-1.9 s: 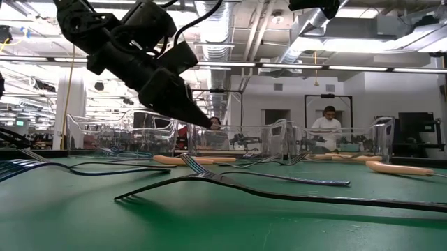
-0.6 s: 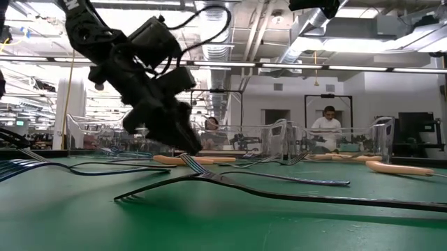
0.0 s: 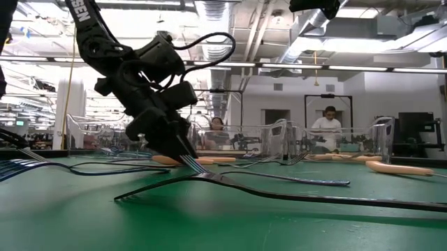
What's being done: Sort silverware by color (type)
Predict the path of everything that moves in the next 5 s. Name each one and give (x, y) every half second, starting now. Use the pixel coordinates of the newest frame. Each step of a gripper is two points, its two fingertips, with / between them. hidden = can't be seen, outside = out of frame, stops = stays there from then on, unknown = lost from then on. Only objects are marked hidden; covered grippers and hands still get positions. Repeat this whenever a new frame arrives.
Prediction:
fork with tan handle: (196, 162) (193, 162) (203, 138) (209, 91) (205, 25) (198, 1) (206, 2) (212, 3) (212, 2) (212, 4) (213, 8)
robot's left gripper: (195, 168)/(190, 170) (196, 167)/(195, 168) (204, 159)/(203, 159) (216, 92)/(216, 90) (211, 8)/(210, 5) outside outside (214, 2)/outside (216, 7)/(215, 4) (215, 6)/(215, 3) (216, 10)/(216, 7)
robot's right gripper: (290, 5)/(290, 9) (290, 4)/(290, 9) (289, 2)/(289, 6) outside outside (326, 6)/(325, 11) (272, 9)/(274, 26) (217, 3)/(226, 20) outside/(230, 4) outside outside/(216, 3)

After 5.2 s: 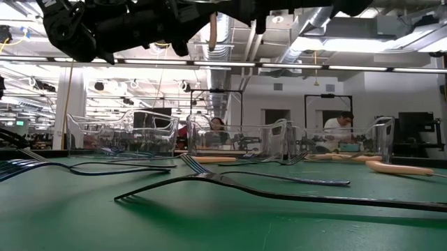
fork with tan handle: (213, 10) (213, 11) (214, 13) (214, 15) (214, 17) (214, 18) (214, 21) (220, 27) (250, 33) (271, 58) (291, 80)
robot's left gripper: (216, 11)/(216, 8) (217, 15)/(217, 13) (218, 16)/(217, 13) (218, 20)/(218, 18) (219, 23)/(218, 20) (219, 26)/(219, 21) (220, 34)/(219, 25) (211, 37)/(211, 29) (187, 20)/(187, 12) (173, 20)/(173, 12) (172, 23)/(173, 15)
robot's right gripper: outside/(215, 5) outside/(214, 11) outside/(214, 12) outside/(214, 12) (212, 6)/(213, 8) (212, 7)/(213, 9) (212, 8)/(213, 11) (216, 15)/(217, 18) (244, 22)/(245, 24) (264, 50)/(266, 52) (282, 75)/(284, 75)

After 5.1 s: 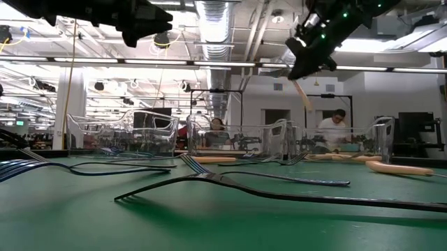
fork with tan handle: (295, 84) (328, 105) (342, 126) (341, 127) (340, 138) (339, 151) stops
robot's left gripper: (172, 26)/(173, 18) (172, 29)/(172, 22) (171, 30)/(172, 22) (171, 31)/(172, 24) (171, 32)/(172, 25) (171, 34)/(172, 26) (163, 22)/(162, 13) (150, 1)/outside (154, 2)/outside outside outside
robot's right gripper: (288, 80)/(290, 81) (316, 103)/(318, 103) (329, 124)/(330, 123) (326, 125)/(328, 124) (328, 144)/(330, 143) (317, 125)/(325, 122) (300, 79)/(306, 83) (275, 36)/(275, 48) (252, 22)/(251, 36) (238, 27)/(237, 43) outside/(211, 11)

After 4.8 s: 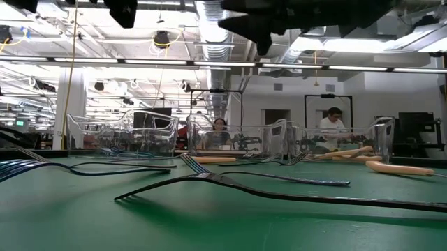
robot's left gripper: outside outside outside outside outside outside outside outside (183, 4)/outside (155, 81)/(151, 74) (138, 104)/(133, 100)
robot's right gripper: (221, 2)/(219, 21) outside/(205, 9) outside/(203, 19) (205, 0)/(203, 21) (205, 0)/(203, 21) (205, 2)/(203, 22) (205, 6)/(203, 26) (205, 14)/(203, 33) (205, 20)/(204, 39) (207, 35)/(206, 53) (211, 59)/(212, 74)

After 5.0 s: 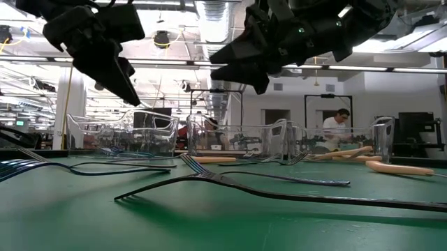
robot's left gripper: (138, 104)/(133, 100) (150, 100)/(148, 97) (156, 100)/(157, 98) (156, 100)/(157, 98) (157, 100)/(158, 98) (157, 99)/(159, 99) (158, 102)/(160, 102) (158, 103)/(159, 103) stops
robot's right gripper: (211, 59)/(212, 74) (212, 65)/(214, 80) (212, 64)/(214, 79) (212, 65)/(214, 80) (212, 65)/(214, 80) (212, 65)/(214, 80) (213, 70)/(215, 84) (215, 74)/(217, 88) (219, 85)/(222, 97) (229, 107)/(233, 116) (236, 119)/(241, 125)

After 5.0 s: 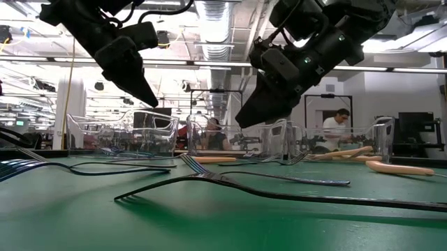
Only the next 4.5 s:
robot's left gripper: (157, 106)/(157, 105) (157, 106)/(156, 105) (156, 106)/(156, 105) (154, 108)/(154, 107) (156, 108)/(156, 106) (157, 109)/(156, 108) (159, 138)/(158, 140) (165, 136)/(165, 137) stops
robot's right gripper: (236, 119)/(241, 125) (237, 119)/(241, 125) (210, 58)/(216, 62) (233, 78)/(239, 76) (247, 88)/(251, 86) (270, 102)/(277, 102) (294, 106)/(304, 106) (316, 104)/(325, 104) stops

